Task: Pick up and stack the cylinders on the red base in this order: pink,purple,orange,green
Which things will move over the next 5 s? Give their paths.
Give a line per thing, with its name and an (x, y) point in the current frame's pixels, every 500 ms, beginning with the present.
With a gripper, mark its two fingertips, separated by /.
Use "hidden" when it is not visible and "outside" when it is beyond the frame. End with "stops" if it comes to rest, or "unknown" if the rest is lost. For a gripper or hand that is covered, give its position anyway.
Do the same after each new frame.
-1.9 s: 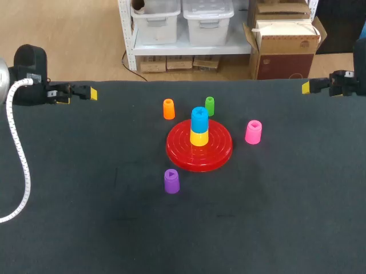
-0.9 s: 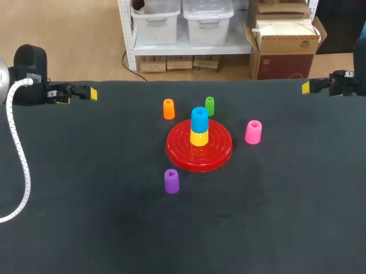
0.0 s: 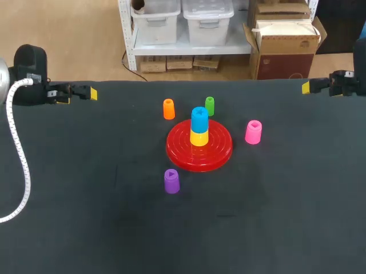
left gripper: (97, 96)/(96, 92) (100, 97)/(99, 93) (103, 97)/(102, 94) (105, 98)/(105, 95) (126, 101)/(125, 94) (116, 106)/(112, 83) (107, 109)/(105, 90) (103, 112)/(98, 92) (105, 111)/(96, 92) stops
right gripper: (303, 90)/(304, 87) (303, 90)/(304, 87) (303, 90)/(304, 87) (303, 90)/(304, 87) (303, 90)/(304, 87) (303, 90)/(304, 87) (303, 90)/(304, 87) (303, 90)/(304, 87) (303, 90)/(304, 87) (303, 90)/(304, 87) (296, 93)/(298, 90)

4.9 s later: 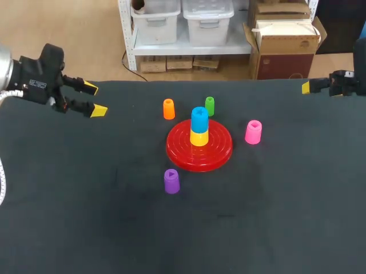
pink cylinder: (253, 132) (253, 132) (253, 132) (253, 132) (253, 132) (253, 132) (253, 132) (253, 132) (253, 132) (251, 124) (240, 104)
right gripper: (303, 90)/(304, 87) (268, 106)/(274, 101) (261, 114)/(274, 105) (254, 122)/(275, 109) (249, 129)/(274, 113) (248, 132)/(272, 117) (247, 135)/(270, 120) (249, 133)/(267, 122) (250, 132)/(265, 123) (249, 123)/(261, 116) (239, 102)/(249, 96)

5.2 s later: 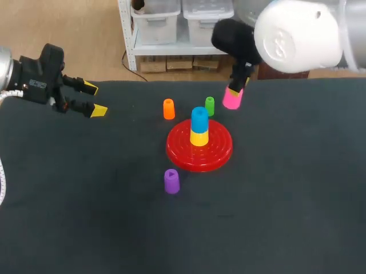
pink cylinder: (233, 97) (212, 99) (203, 104) (201, 105) (200, 107) (201, 108) (200, 106) (200, 106) (200, 106) (200, 106) hidden
right gripper: (233, 95)/(241, 88) (213, 98)/(216, 89) (204, 102)/(206, 92) (202, 103)/(204, 93) (201, 104)/(204, 95) (200, 106)/(203, 94) (195, 108)/(199, 89) (183, 112)/(185, 87) (181, 127)/(183, 100) (185, 136)/(188, 110) (184, 155)/(186, 129)

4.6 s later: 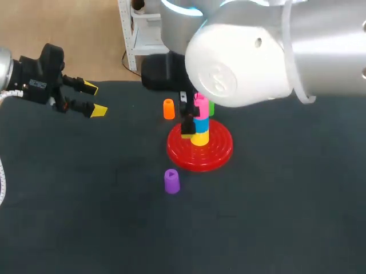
purple cylinder: (172, 181) (172, 181) (172, 181) (172, 181) (172, 181) (172, 181) (172, 182) (173, 182) (173, 182) (172, 169) (175, 131)
right gripper: (187, 138)/(189, 112) (183, 162)/(184, 135) (178, 185)/(179, 157) (175, 191)/(176, 162) (173, 191)/(172, 163) (173, 191)/(172, 164) (173, 191)/(172, 164) (173, 191)/(172, 164) (172, 190)/(172, 167) (171, 170)/(172, 159) (173, 131)/(176, 121)

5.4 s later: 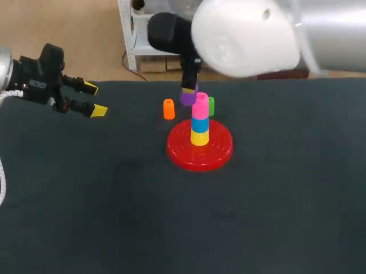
purple cylinder: (189, 94) (206, 91) (204, 93) (202, 94) (200, 94) stops
right gripper: (188, 93)/(192, 84) (204, 90)/(207, 81) (202, 91)/(205, 81) (200, 93)/(204, 82) (198, 93)/(202, 80) (182, 90)/(191, 68) (161, 92)/(174, 68) (152, 100)/(169, 77) (152, 107)/(170, 85) (153, 104)/(171, 82) (154, 104)/(172, 83)

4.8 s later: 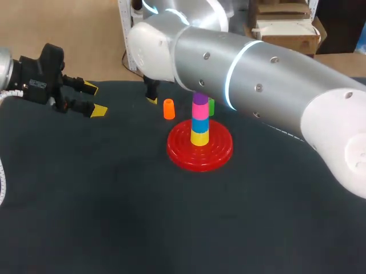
orange cylinder: (169, 109) (169, 109) (169, 109) (169, 109) (169, 109) (169, 109) (169, 101) (169, 88) (169, 74) (180, 62) (185, 54)
right gripper: (153, 103)/(171, 82) (156, 106)/(174, 85) (158, 109)/(177, 89) (159, 112)/(179, 92) (160, 113)/(178, 94) (162, 111)/(175, 97) (164, 100)/(173, 91) (165, 86)/(173, 78) (165, 71)/(173, 64) (174, 58)/(182, 51) (179, 50)/(188, 42)

